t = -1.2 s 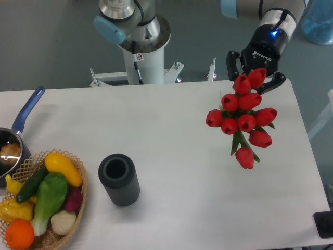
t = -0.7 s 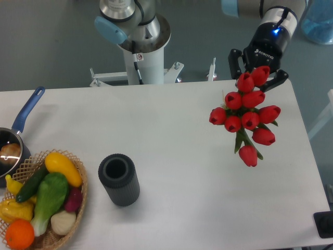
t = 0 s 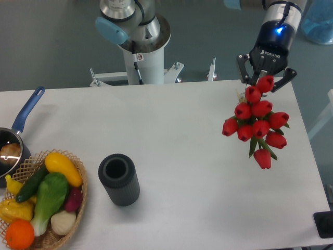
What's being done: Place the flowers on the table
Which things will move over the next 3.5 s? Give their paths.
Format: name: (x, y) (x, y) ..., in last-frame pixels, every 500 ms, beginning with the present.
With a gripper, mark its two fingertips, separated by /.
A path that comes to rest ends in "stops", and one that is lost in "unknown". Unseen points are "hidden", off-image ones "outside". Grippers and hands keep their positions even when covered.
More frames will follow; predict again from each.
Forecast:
red tulip bouquet: (258, 120) (250, 140) (229, 164) (216, 176) (211, 179) (209, 178) (208, 175) (208, 175)
gripper: (258, 106)/(248, 103) (254, 122)/(245, 120) (229, 159)/(222, 156) (220, 165)/(213, 162) (212, 166)/(206, 163) (211, 167)/(203, 163) (225, 167)/(204, 156) (259, 143)/(231, 135)

